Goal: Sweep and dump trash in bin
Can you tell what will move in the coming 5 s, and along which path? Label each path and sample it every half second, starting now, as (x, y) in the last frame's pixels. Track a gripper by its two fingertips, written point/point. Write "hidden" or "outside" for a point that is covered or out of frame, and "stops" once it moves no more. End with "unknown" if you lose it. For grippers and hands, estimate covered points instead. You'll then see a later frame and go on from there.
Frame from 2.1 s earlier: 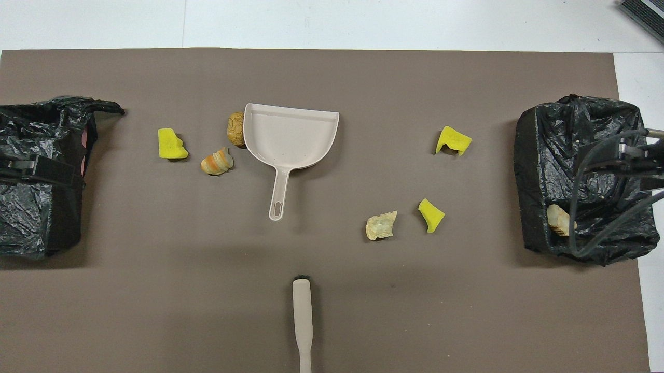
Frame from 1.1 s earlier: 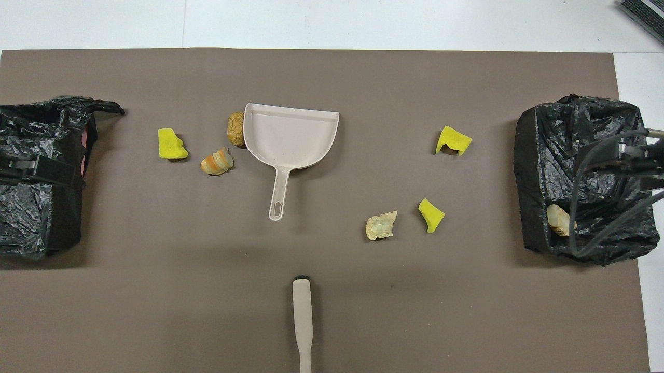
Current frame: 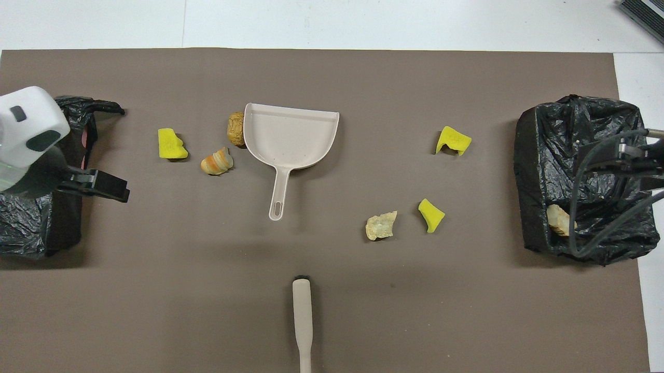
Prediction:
beige hand brush: (303, 340) (303, 340) (303, 340) (303, 340) (306, 340) (309, 340) (274, 292) (218, 240) (163, 187) (122, 153) (100, 143)
robot's left gripper: (171, 210)/(124, 203) (229, 255)/(186, 246) (299, 309)/(259, 302) (323, 365)/(283, 357) outside (311, 371)/(300, 370) (280, 314)/(269, 316) (226, 273)/(214, 274) (163, 215)/(151, 217) (114, 185)/(101, 186) (90, 174)/(78, 175)
robot's right gripper: (636, 183)/(573, 170) (636, 183)/(573, 170) (636, 183)/(573, 170) (635, 183)/(572, 170) (596, 173)/(536, 160) (481, 158)/(430, 147) (381, 159)/(337, 148) (335, 173)/(294, 163) (310, 185)/(270, 177) (297, 187)/(258, 181) (295, 188)/(260, 181)

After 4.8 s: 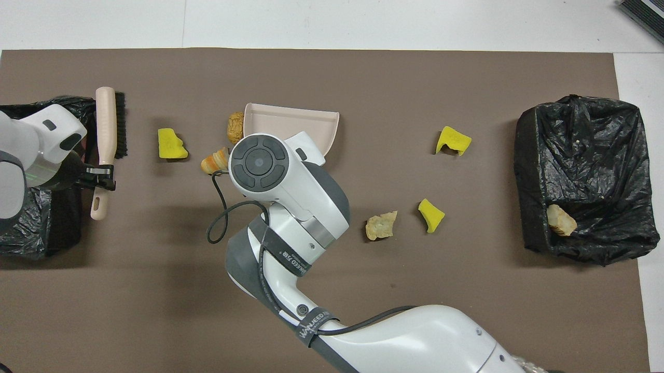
beige dustpan: (289, 143) (289, 143) (294, 143) (298, 138) (297, 129) (292, 131) (297, 132) (303, 133) (300, 145) stops
beige hand brush: (106, 147) (93, 137) (95, 137) (100, 138) (140, 150) (150, 153) (156, 155) (160, 155) (169, 157) (196, 166) (195, 167)
yellow sponge chunk: (171, 145) (171, 145) (171, 145) (171, 145) (171, 145) (177, 147) (182, 149) (187, 149) (194, 153) (219, 162) (219, 162)
brown nugget: (238, 128) (238, 128) (238, 128) (238, 128) (237, 129) (229, 137) stops
orange striped croissant piece: (217, 162) (217, 162) (217, 162) (217, 162) (217, 162) (214, 166) (213, 168) (213, 168) (219, 169) (243, 174) (243, 174)
robot's left gripper: (99, 177)/(86, 178) (94, 172)/(82, 172) (97, 171)/(86, 172) (109, 173)/(98, 173) (141, 183)/(131, 184) (151, 186)/(140, 187) (154, 188)/(143, 188) (159, 188)/(149, 188) (173, 195)/(163, 194) (196, 199)/(186, 200) (195, 200)/(185, 200)
robot's right gripper: (294, 189)/(257, 183) (290, 189)/(270, 186) (289, 187)/(276, 184) (294, 182)/(281, 180) (304, 170)/(292, 172) (326, 157)/(316, 165) (340, 146)/(334, 157) (352, 139)/(351, 151) (352, 147)/(351, 159) stops

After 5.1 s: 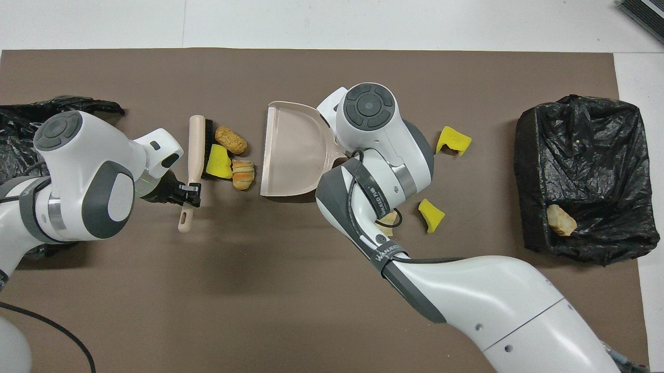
beige dustpan: (299, 150) (299, 150) (298, 151) (297, 153) (297, 163) (300, 171) (305, 175) (312, 180) (318, 173) (352, 158) (450, 132)
beige hand brush: (195, 168) (194, 170) (191, 176) (195, 179) (194, 178) (194, 177) (216, 183) (254, 194) (253, 188) (246, 191) (248, 217)
yellow sponge chunk: (219, 162) (219, 162) (218, 163) (218, 163) (218, 163) (218, 163) (242, 175) (286, 198) (305, 199) (336, 187) (424, 164)
brown nugget: (230, 140) (230, 140) (230, 140) (230, 140) (230, 140) (230, 140) (255, 149) (300, 166) (320, 161) (356, 146) (458, 120)
orange striped croissant piece: (243, 174) (243, 174) (243, 174) (243, 174) (243, 174) (243, 174) hidden hidden (331, 187) (360, 181) (452, 163)
robot's left gripper: (195, 200)/(185, 200) (192, 200)/(182, 201) (200, 209)/(189, 210) (202, 210)/(191, 212) (201, 209)/(191, 210) (201, 208)/(190, 210) (221, 215)/(210, 215) (272, 234)/(261, 233) (269, 226)/(259, 226) (238, 213)/(227, 216) (251, 240)/(240, 243)
robot's right gripper: (352, 147)/(351, 159) (351, 148)/(350, 161) (351, 149)/(350, 161) (352, 151)/(350, 163) (350, 156)/(351, 168) (354, 159)/(355, 171) (361, 163)/(363, 175) (364, 163)/(366, 175) (366, 162)/(368, 174) (416, 135)/(415, 149) (525, 136)/(521, 151)

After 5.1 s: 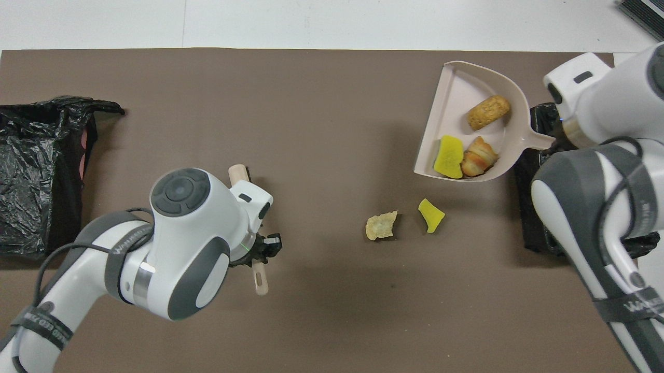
beige dustpan: (478, 124) (566, 144) (627, 169) (644, 174) (634, 168) (637, 161) (613, 146) (548, 117) (473, 102) (418, 107) (360, 108)
beige hand brush: (249, 225) (264, 277) (267, 297) stops
yellow sponge chunk: (449, 157) (536, 176) (599, 199) (617, 205) (601, 202) (575, 208) (575, 208) (575, 208) hidden (575, 208) (575, 208)
brown nugget: (488, 112) (576, 131) (640, 155) (652, 157) (626, 152) (580, 161) (580, 161) hidden hidden (580, 161) (580, 161)
orange striped croissant piece: (478, 157) (567, 176) (632, 200) (649, 204) (625, 202) (566, 223) (566, 223) (566, 223) hidden (566, 223) (566, 223)
robot's left gripper: (263, 258)/(252, 262) (274, 325)/(262, 327) (280, 325)/(258, 329) (258, 254)/(218, 262) (200, 192)/(157, 197) (127, 175)/(77, 173) (71, 175)/(12, 171) (66, 180)/(7, 175) stops
robot's right gripper: (559, 140)/(554, 155) (659, 162)/(654, 176) outside outside outside outside outside (628, 133)/(619, 149) (507, 151)/(493, 160) (414, 165)/(399, 168) (349, 163)/(335, 162)

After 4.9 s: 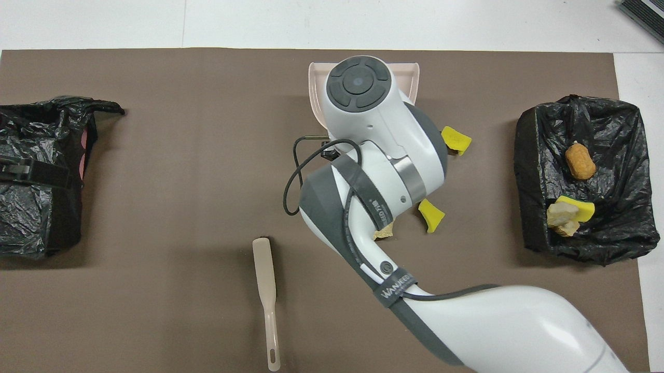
beige dustpan: (364, 108) (333, 113) (300, 121) (288, 131) (287, 139) stops
robot's right gripper: (358, 163)/(344, 162) (304, 172)/(291, 170) (287, 179)/(274, 177) (286, 180)/(272, 178) (297, 174)/(265, 169) (328, 155)/(285, 145) (345, 167)/(299, 155) (322, 228)/(274, 223) (294, 306)/(248, 307) (289, 334)/(249, 340) (285, 335)/(261, 339)

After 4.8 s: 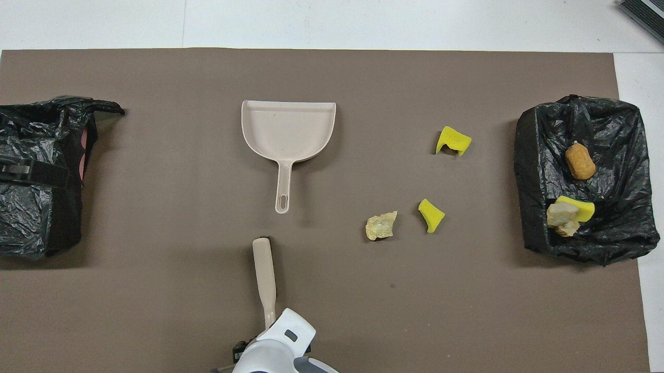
beige hand brush: (267, 298) (268, 298) (268, 297) (287, 290) (316, 284) (340, 271) (368, 248) (410, 241) (416, 253) (404, 242) (386, 222)
pale crumpled scrap: (381, 226) (381, 226) (381, 226) (381, 226) (381, 226) (381, 226) (381, 226) (381, 226) (381, 226) (380, 224) (366, 216)
yellow sponge wedge: (431, 216) (431, 216) (431, 216) (431, 216) (431, 216) (431, 216) (431, 216) (424, 214) (415, 213) (396, 200) (374, 183)
robot's left gripper: (64, 180)/(4, 175) (64, 180)/(4, 175) (64, 180)/(4, 175) (64, 180)/(4, 175) (64, 180)/(4, 175) (89, 183)/(32, 175) (207, 193)/(162, 184) (283, 178)/(244, 175) (303, 182)/(265, 180) (297, 189)/(270, 187) (286, 187)/(273, 186)
robot's right gripper: (289, 335)/(256, 340) (283, 335)/(264, 339) (278, 335)/(267, 338) (299, 336)/(287, 338) (322, 334)/(309, 334) (344, 320)/(331, 320) (388, 281)/(376, 280) (446, 272)/(434, 268) (424, 300)/(413, 296) (396, 278)/(386, 275) (378, 254)/(367, 251)

